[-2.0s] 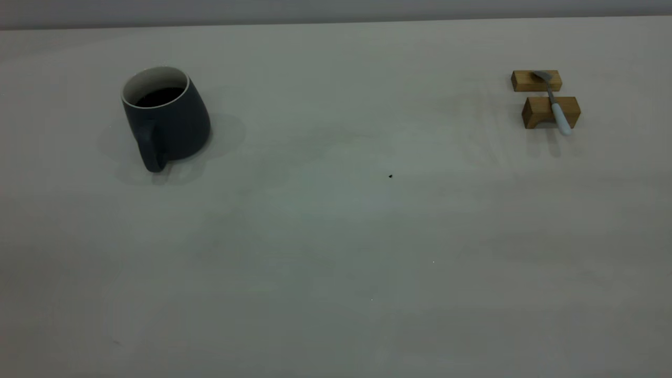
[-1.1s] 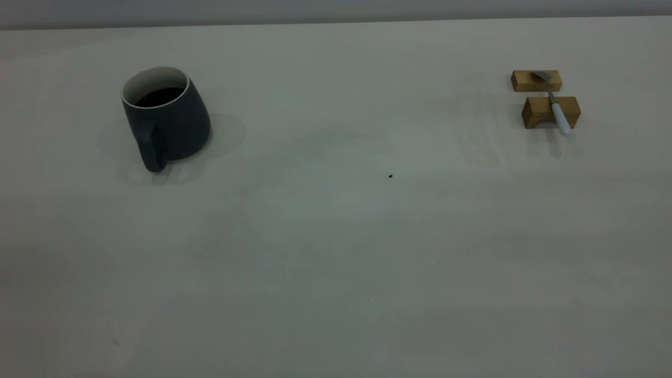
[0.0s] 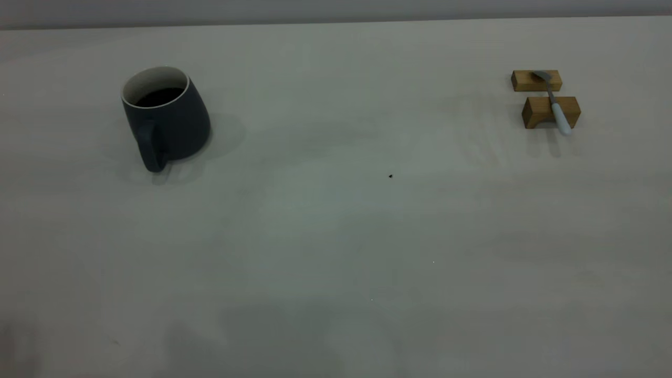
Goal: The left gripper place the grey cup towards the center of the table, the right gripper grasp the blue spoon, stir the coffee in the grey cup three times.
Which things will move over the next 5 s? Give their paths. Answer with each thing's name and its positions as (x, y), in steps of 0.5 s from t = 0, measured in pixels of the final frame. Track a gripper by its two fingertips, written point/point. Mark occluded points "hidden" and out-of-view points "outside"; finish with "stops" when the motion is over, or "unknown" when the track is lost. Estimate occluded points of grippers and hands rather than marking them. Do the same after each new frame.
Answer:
dark grey cup: (167, 118) (167, 118) (167, 118) (167, 118) (167, 118) (169, 115) (179, 112) (227, 107) (284, 105) (334, 107) (345, 111)
robot's left gripper: outside outside/(0, 76) (71, 109)/(121, 111) (118, 132)/(163, 134) (134, 139)/(170, 140) (147, 136)/(161, 137) (153, 136)/(168, 137) (200, 123)/(214, 124) (263, 118)/(277, 121) (308, 123)/(321, 128) (318, 127)/(331, 132)

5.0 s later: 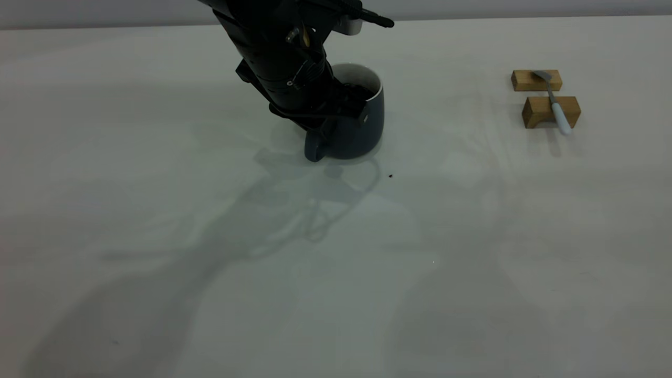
robot's left gripper: (318, 127)/(331, 132) (312, 125)/(336, 135) (259, 41)/(307, 64) outside outside outside outside outside stops

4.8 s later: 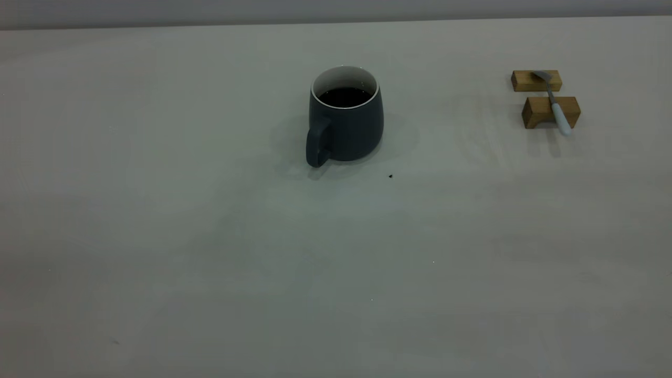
robot's right gripper: outside outside outside outside outside outside outside outside outside outside (565, 113)/(622, 96)

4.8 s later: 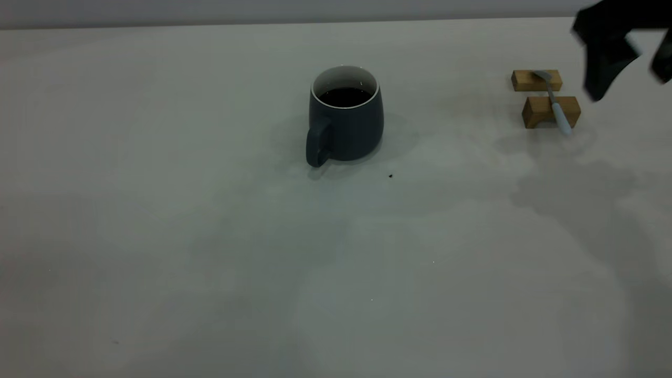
blue-handled spoon: (553, 103) (553, 103) (553, 103) (550, 83) (546, 57) (543, 41) hidden (354, 14) (328, 45) (331, 74) (344, 76)
robot's right gripper: (587, 95)/(649, 76) (540, 129)/(590, 113) (534, 133)/(581, 120) (541, 140)/(587, 128) (558, 135)/(566, 133) (476, 31)/(486, 34) outside outside (297, 18)/(298, 28) (305, 49)/(305, 57) (319, 52)/(318, 59)

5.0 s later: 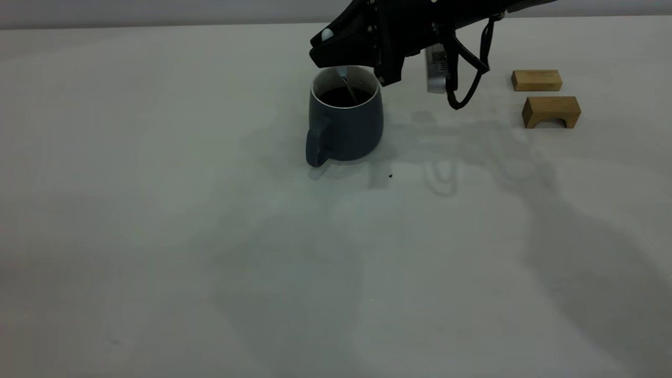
blue-handled spoon: (344, 76) (339, 74) (335, 73) (332, 74) (334, 72) (343, 70) (339, 83) (336, 105) stops
robot's right gripper: (319, 52)/(318, 59) (311, 47)/(311, 55) (302, 48)/(302, 56) (320, 49)/(320, 57) (304, 46)/(304, 55) (319, 43)/(319, 51) (319, 43)/(322, 74) (376, 30)/(411, 69) outside outside outside

